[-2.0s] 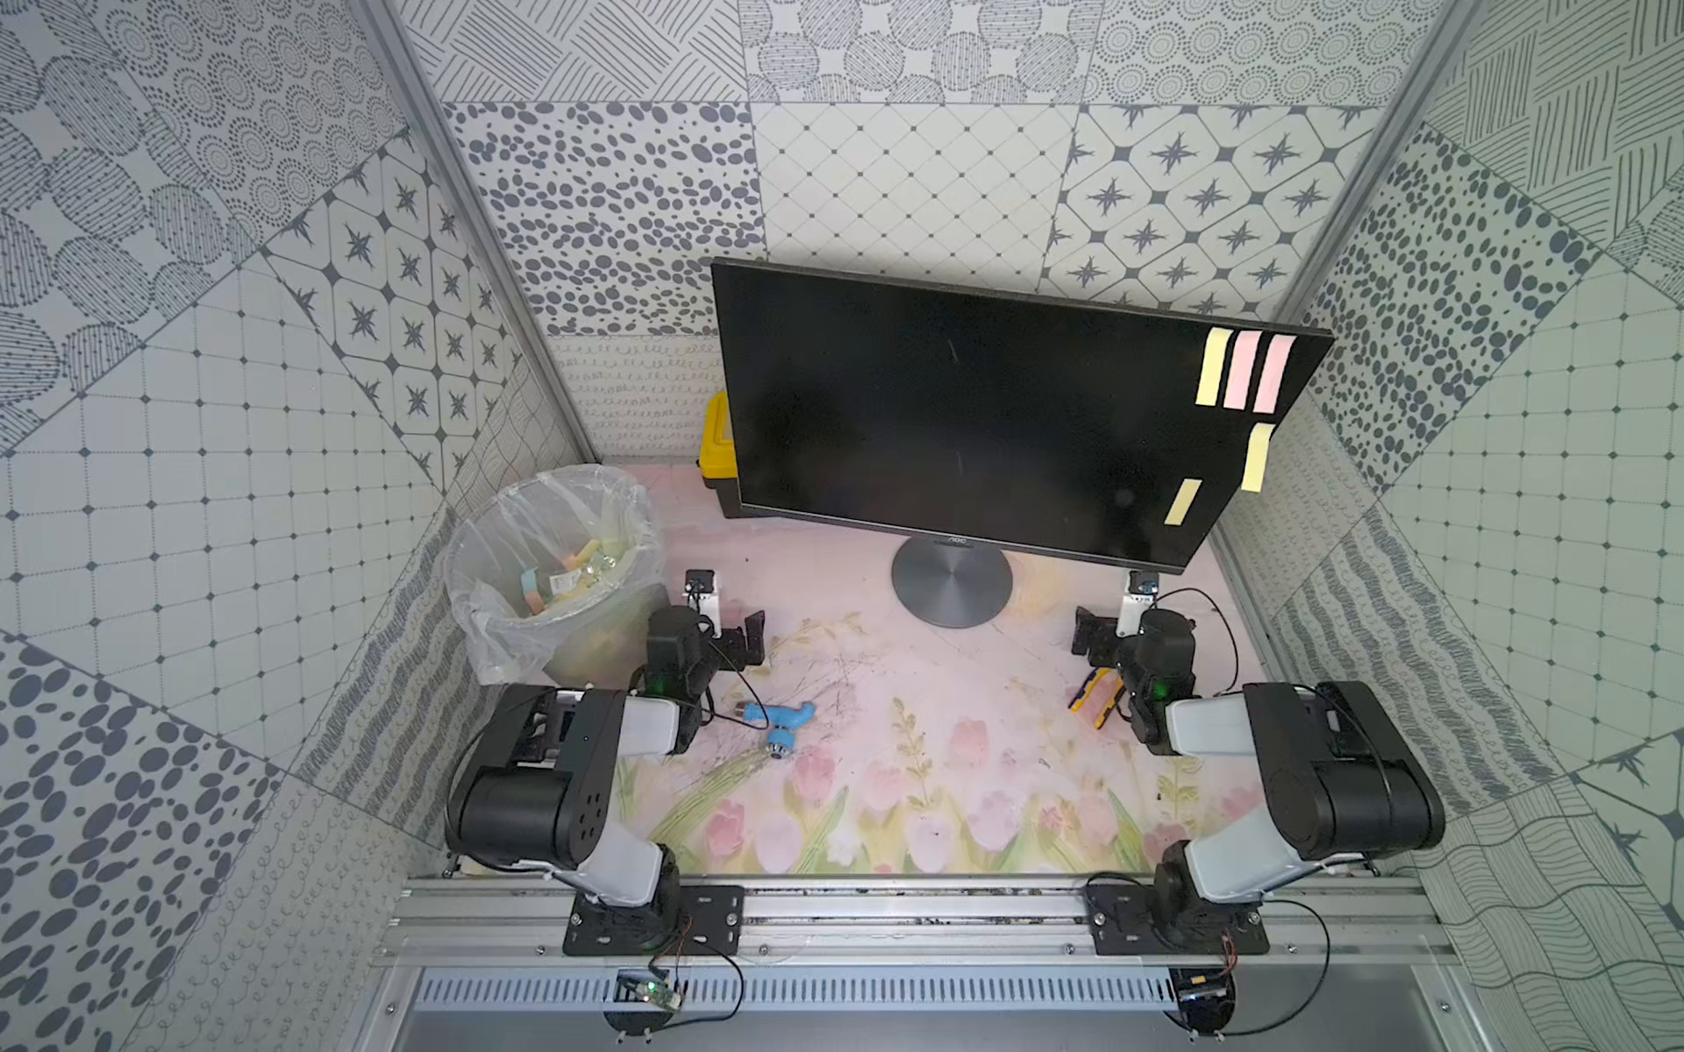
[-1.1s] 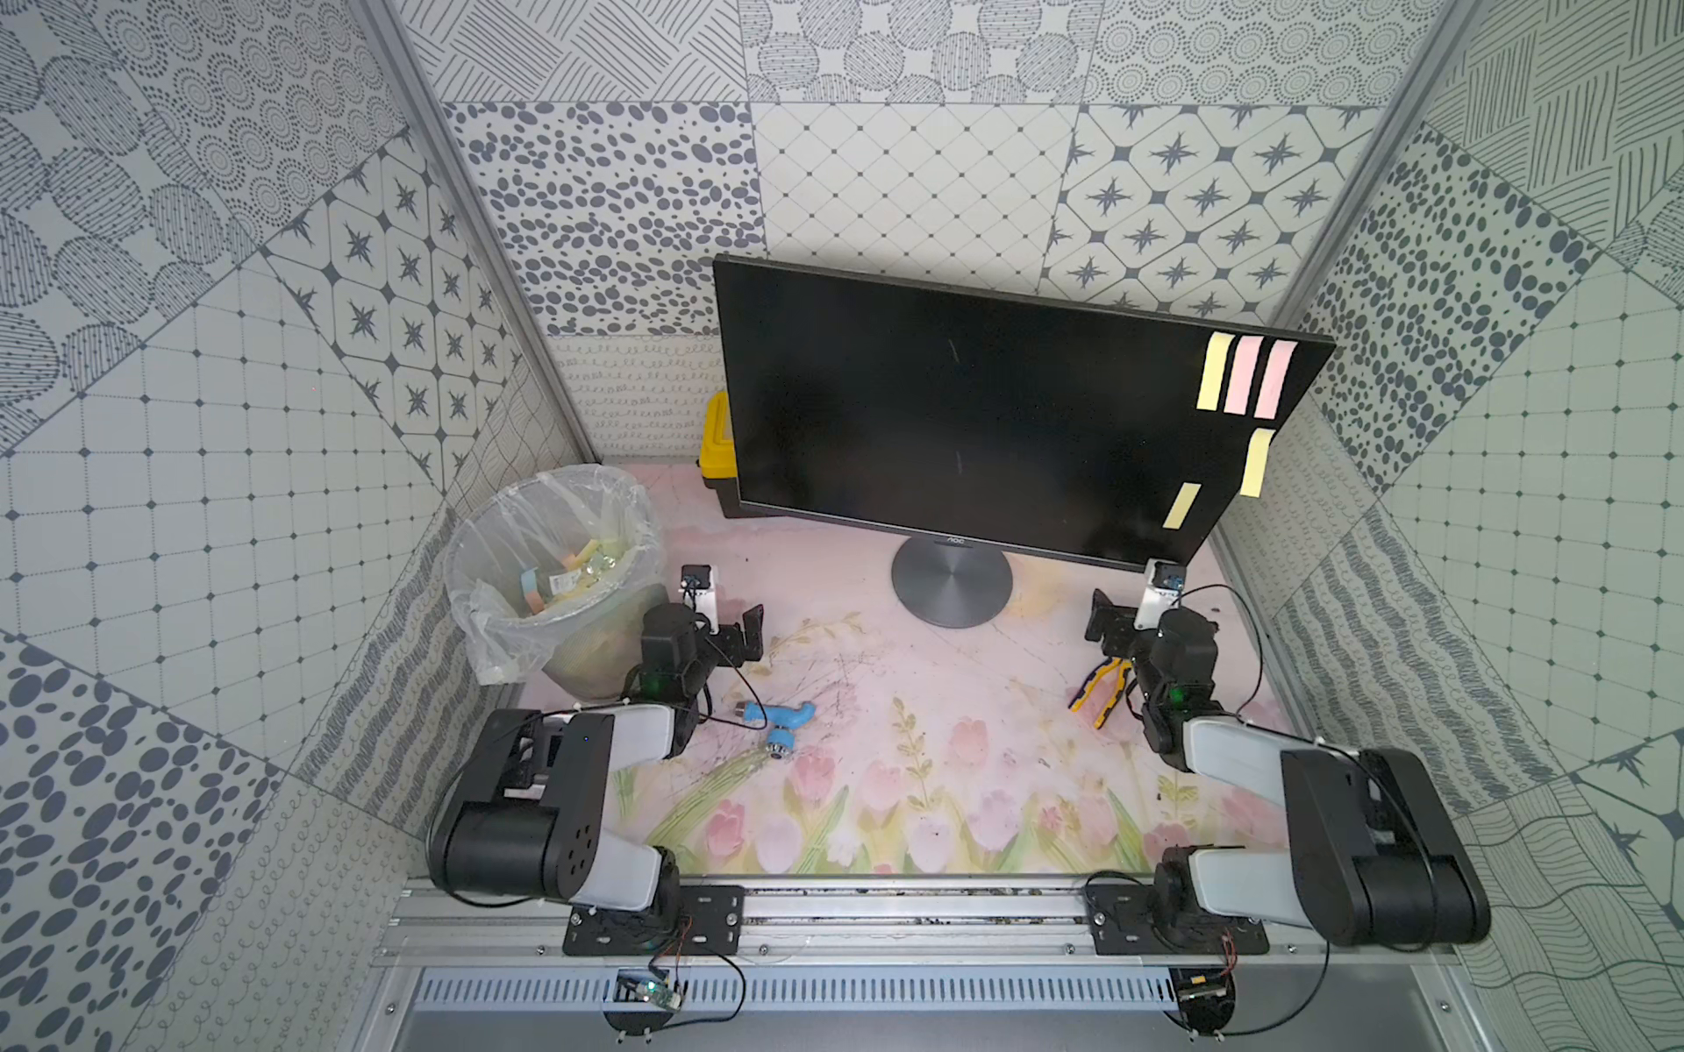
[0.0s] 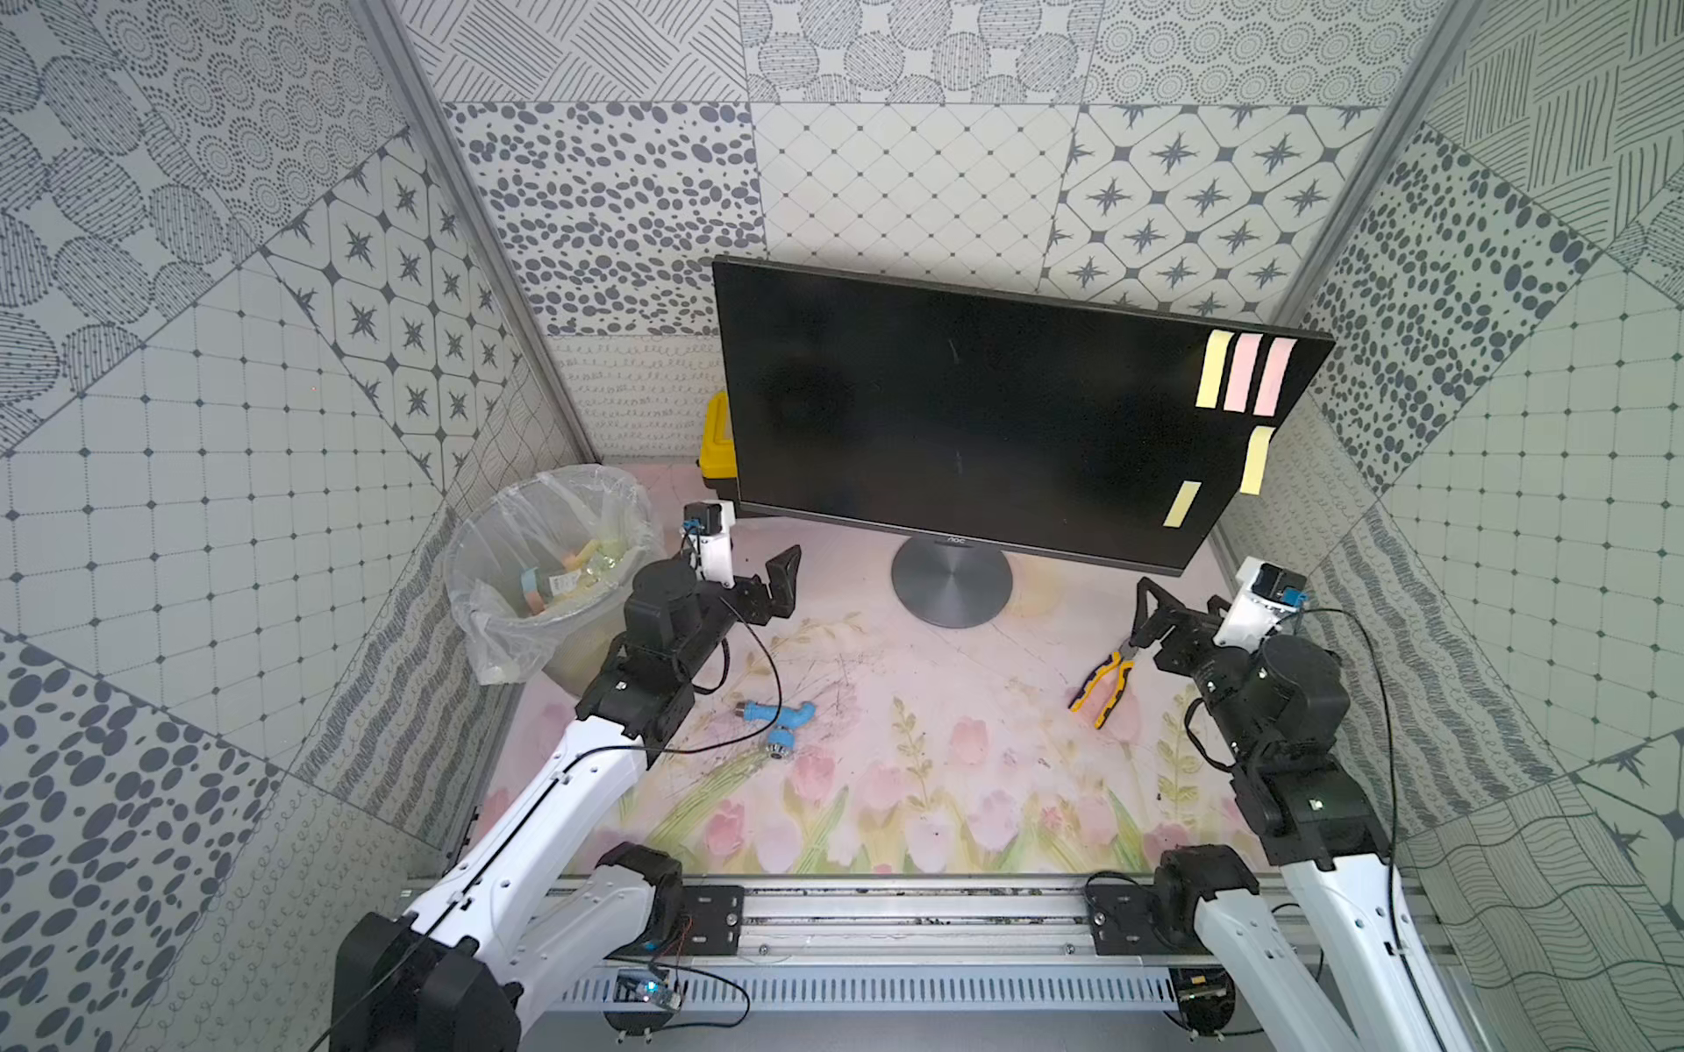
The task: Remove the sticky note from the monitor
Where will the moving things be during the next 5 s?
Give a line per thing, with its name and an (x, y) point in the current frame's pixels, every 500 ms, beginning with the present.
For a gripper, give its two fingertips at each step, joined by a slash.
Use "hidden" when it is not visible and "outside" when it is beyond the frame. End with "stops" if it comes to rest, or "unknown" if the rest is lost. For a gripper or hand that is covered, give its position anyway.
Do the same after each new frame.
trash bin with clear liner: (560, 579) (560, 579) (560, 579) (560, 579) (560, 579) (576, 602) (619, 617) (677, 619) (766, 607) (822, 605) (841, 603)
blue plastic tool: (776, 721) (776, 721) (776, 721) (776, 721) (776, 721) (776, 721) (776, 721) (797, 735) (818, 759) stops
robot's left gripper: (730, 543)/(795, 550) (736, 451)/(805, 457) (672, 430)/(741, 415) (592, 534)/(661, 513) (623, 553)/(656, 546) (659, 560)/(667, 560) (713, 591)/(721, 591) (766, 598)/(773, 599) (853, 599)/(861, 601) (905, 608)/(912, 611) (927, 618)/(972, 638)
robot's right gripper: (1142, 581)/(1209, 600) (1199, 503)/(1269, 524) (1250, 487)/(1297, 526) (1274, 497)/(1315, 549) (1278, 502)/(1319, 555) (1276, 504)/(1316, 557) (1265, 499)/(1302, 551) (1258, 504)/(1294, 555) (1250, 503)/(1284, 555) (1243, 501)/(1275, 552) (1235, 508)/(1265, 557)

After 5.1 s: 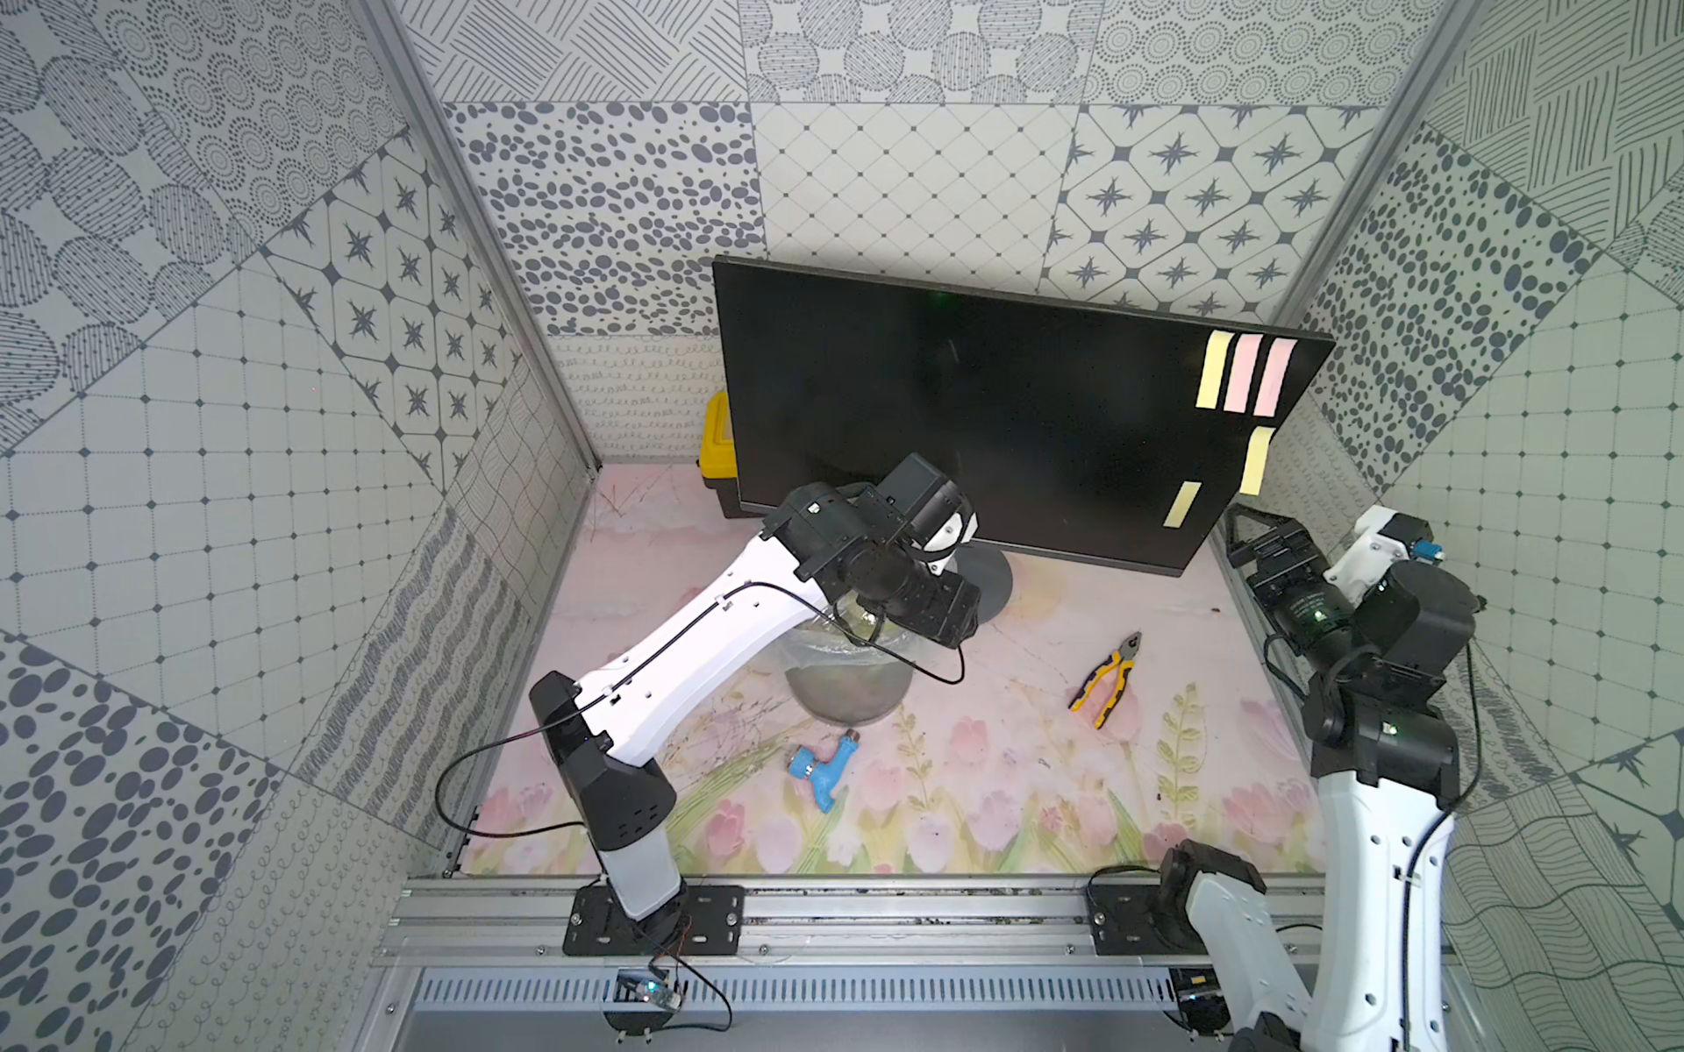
yellow sticky note: (1255, 460) (1255, 460) (1255, 460) (1255, 460) (1267, 456) (1271, 448) (1177, 426) (897, 454) (841, 531) (847, 590) (852, 600)
robot's left gripper: (922, 610)/(974, 632) (850, 533)/(918, 554) (732, 502)/(798, 497) (727, 490)/(791, 483) (727, 485)/(791, 478) (718, 473)/(786, 466) (697, 467)/(770, 458) (671, 474)/(747, 463) stops
robot's right gripper: (1232, 508)/(1260, 557) (1259, 497)/(1263, 538) (1269, 476)/(1256, 511) (1254, 477)/(1248, 491) (1255, 479)/(1253, 481) (1281, 473)/(1281, 475) (1196, 444)/(1197, 445) (902, 478)/(905, 477) (861, 545)/(864, 542) (848, 572)/(889, 538) (873, 517)/(934, 477)

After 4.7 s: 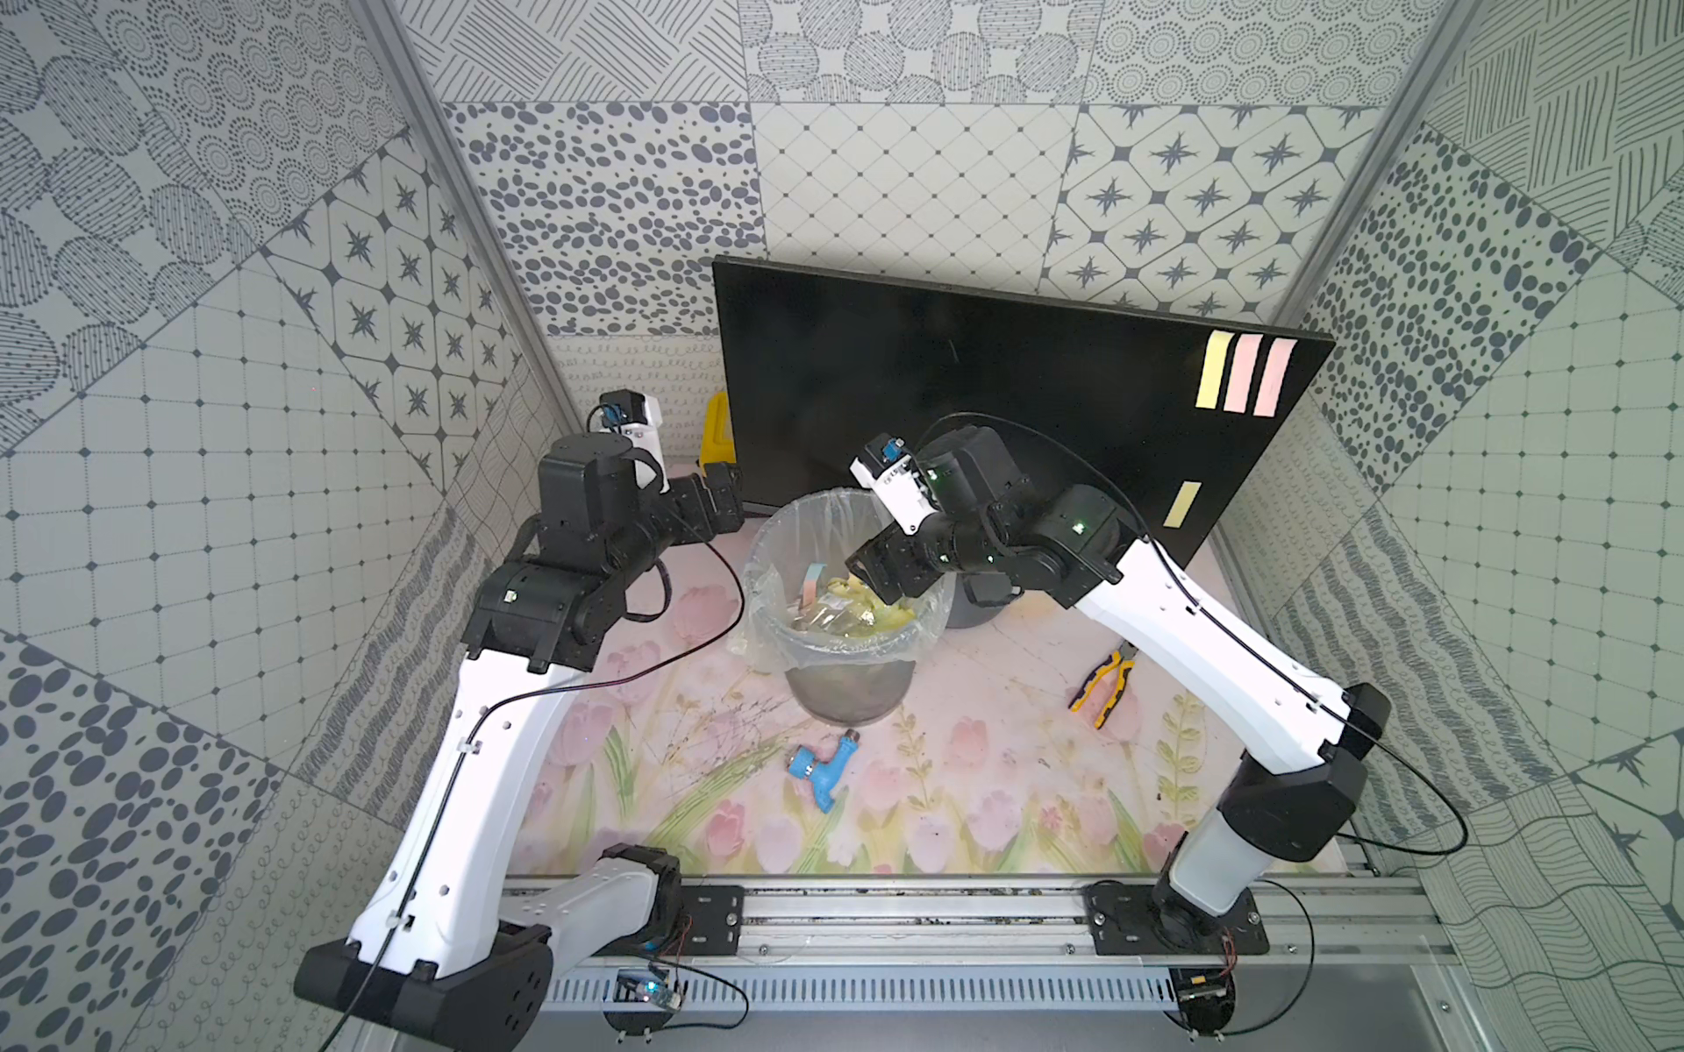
pink sticky note: (1273, 376) (1273, 376) (1273, 376) (1273, 376) (1273, 376) (1273, 376) (1273, 376) (1273, 376) (1276, 382) (1278, 384) (1220, 367)
robot's right gripper: (850, 565)/(899, 525) (941, 458)/(1013, 425) (1169, 423)/(1254, 425) (1254, 483)/(1311, 520) (1319, 436)/(1308, 475) (1288, 407)/(1273, 434) (1273, 397)/(1262, 418) (1272, 396)/(1268, 402) (1276, 402)/(1275, 404) (1283, 413)/(1283, 415) (1224, 391)/(1225, 392)

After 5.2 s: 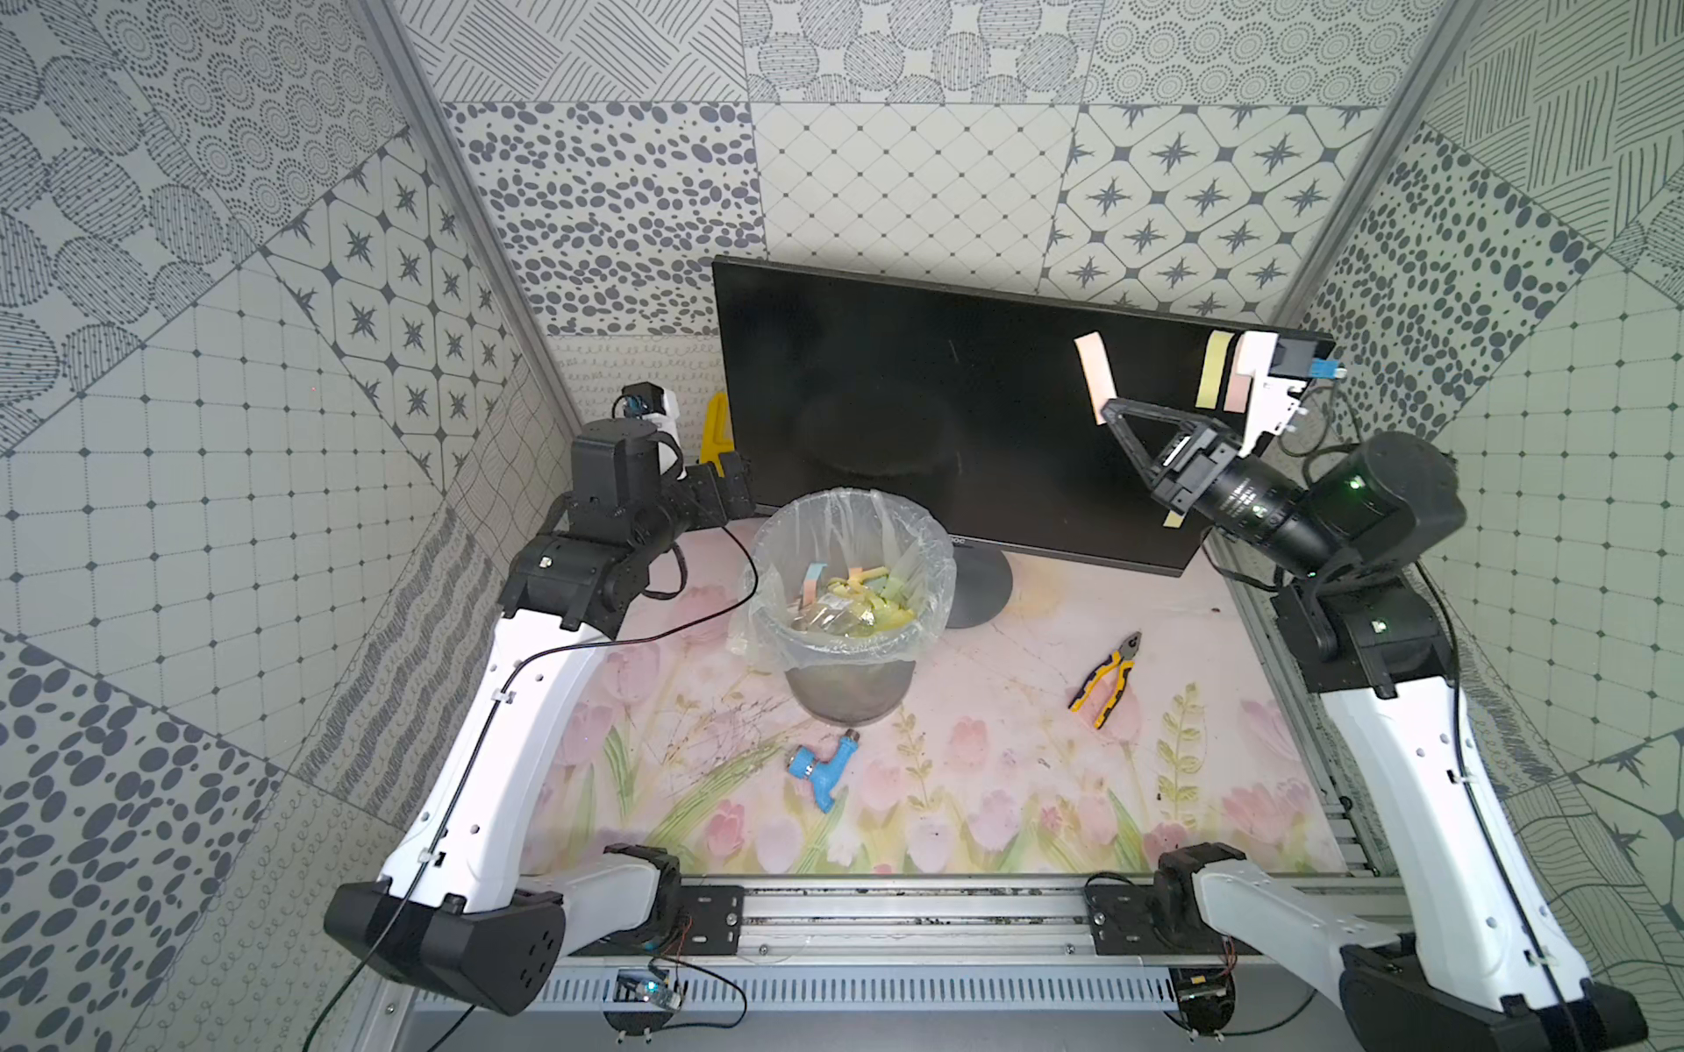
pink sticky note: (1095, 376) (904, 454) (836, 526) (831, 569) (862, 613) (852, 621) hidden hidden (852, 621) stops
robot's left gripper: (675, 476)/(749, 464) (671, 483)/(745, 471) (670, 487)/(744, 475) (675, 493)/(748, 481) (706, 537)/(771, 518) (723, 548)/(783, 527) (723, 551)/(783, 529) (718, 551)/(778, 530) (734, 543)/(784, 526) (738, 519)/(793, 504) (780, 450)/(835, 445)
robot's right gripper: (1105, 406)/(1105, 406) (909, 479)/(911, 478) (854, 542)/(857, 540) (852, 578)/(855, 576) (851, 590)/(875, 564) (838, 607)/(867, 573) (810, 648)/(840, 604) (797, 625)/(836, 578) (902, 555)/(956, 516) (1110, 492)/(1172, 489) (1258, 439)/(1292, 468)

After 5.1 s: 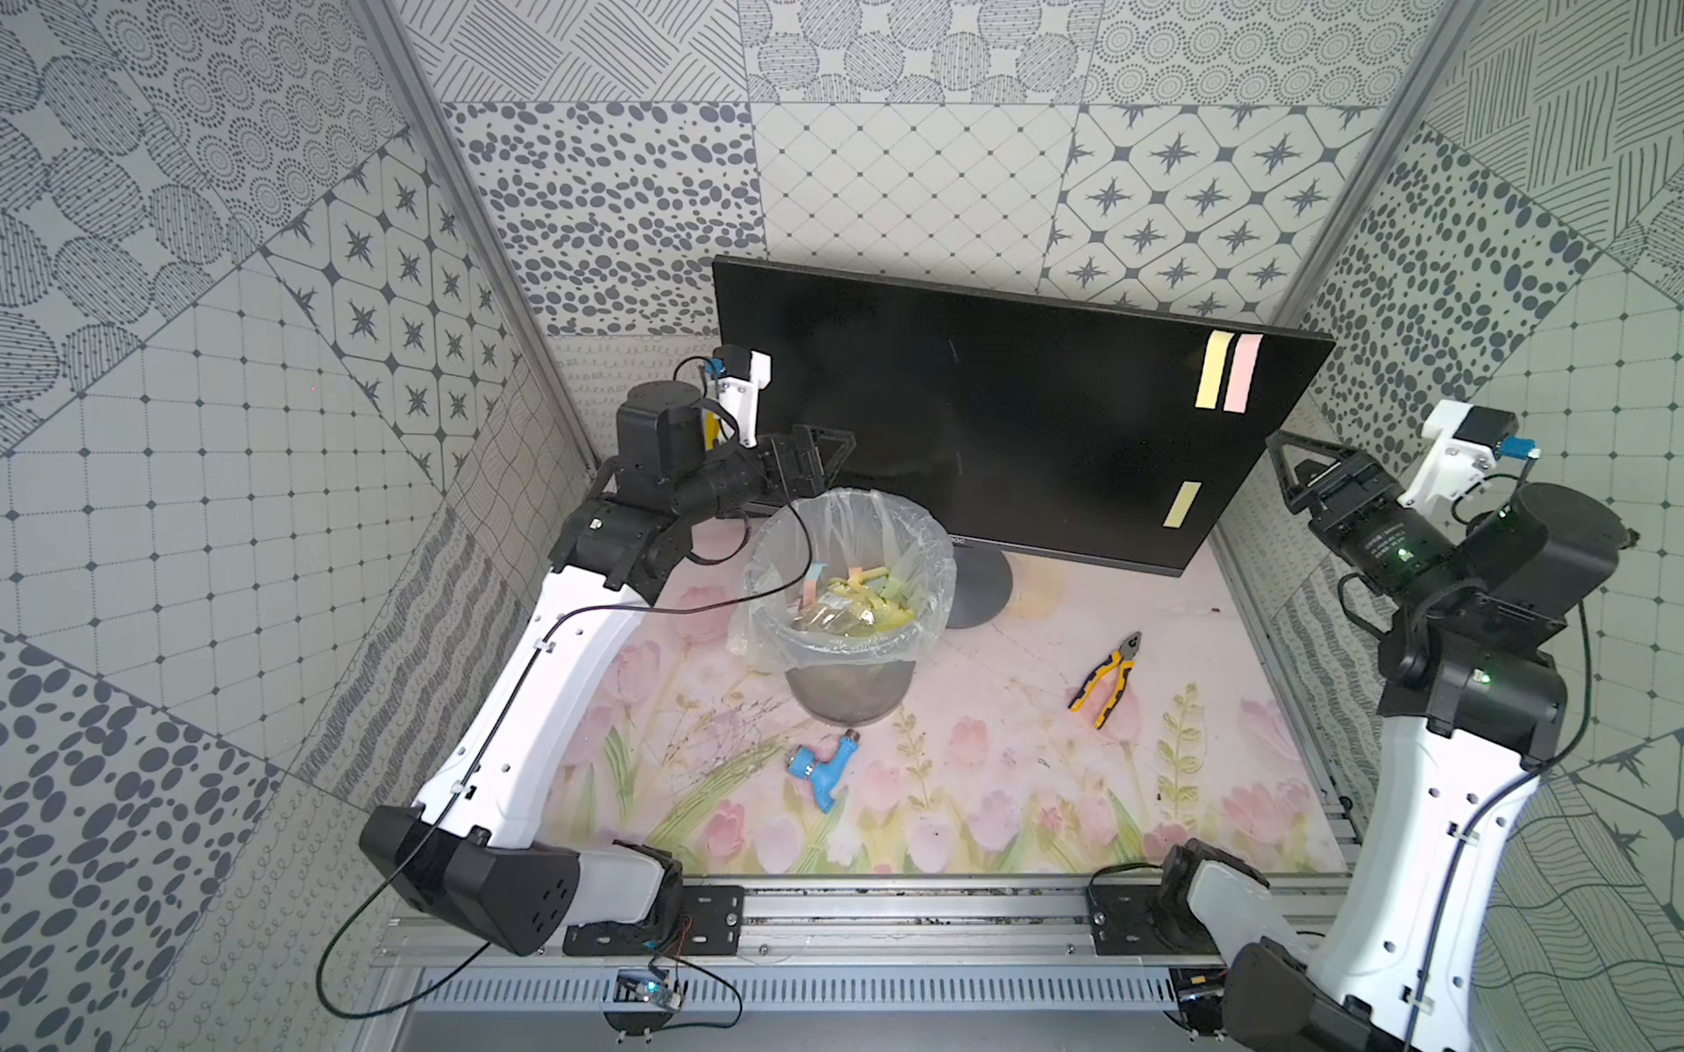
pink sticky note: (1242, 371) (1242, 371) (1242, 371) (1242, 371) (1243, 376) (1246, 384) (1215, 392) (1152, 396) (979, 439) (870, 497) (818, 568)
robot's left gripper: (798, 443)/(851, 440) (925, 446)/(971, 453) (988, 458)/(1033, 467) (998, 462)/(1043, 471) (998, 461)/(1043, 470) (989, 457)/(1036, 468) (911, 448)/(963, 454) (790, 470)/(840, 453) (739, 506)/(781, 479) (748, 530)/(778, 509) (753, 538)/(779, 519)
robot's right gripper: (1272, 436)/(1297, 465) (1294, 404)/(1288, 426) (1257, 397)/(1250, 416) (1249, 388)/(1243, 402) (1241, 394)/(1241, 397) (1244, 405)/(1244, 407) (1268, 418)/(1269, 419) (1177, 418)/(1178, 418) (991, 460)/(994, 459) (883, 516)/(885, 514) (839, 583)/(842, 580)

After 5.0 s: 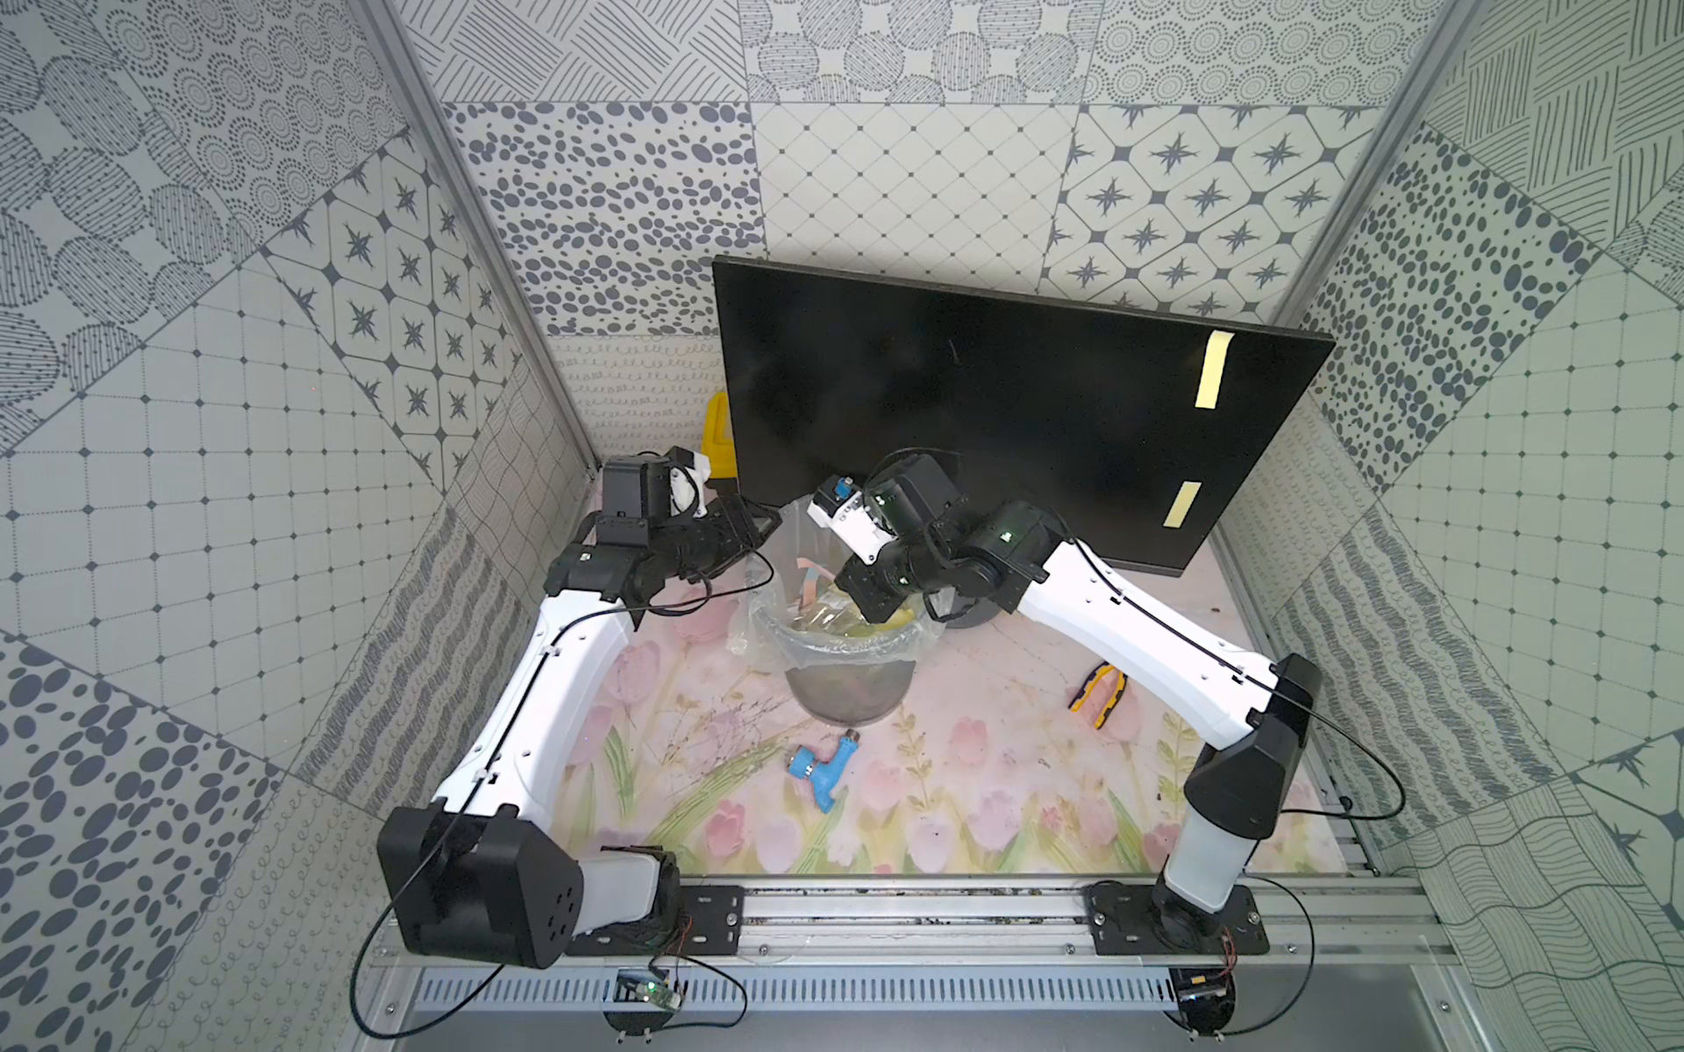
robot's left gripper: (753, 538)/(779, 519) (754, 540)/(780, 521) (753, 540)/(781, 520) (743, 525)/(787, 502) (792, 494)/(841, 492) (862, 479)/(910, 498) (892, 478)/(940, 498) (890, 475)/(940, 493) stops
robot's right gripper: (839, 583)/(842, 580) (838, 599)/(859, 576) (827, 598)/(865, 557) (848, 572)/(901, 520) (948, 513)/(1019, 468) (1071, 471)/(1153, 449) (1211, 443)/(1287, 456) (1259, 402)/(1271, 433) (1237, 385)/(1235, 409) (1203, 388)/(1203, 403) (1208, 394)/(1208, 396)

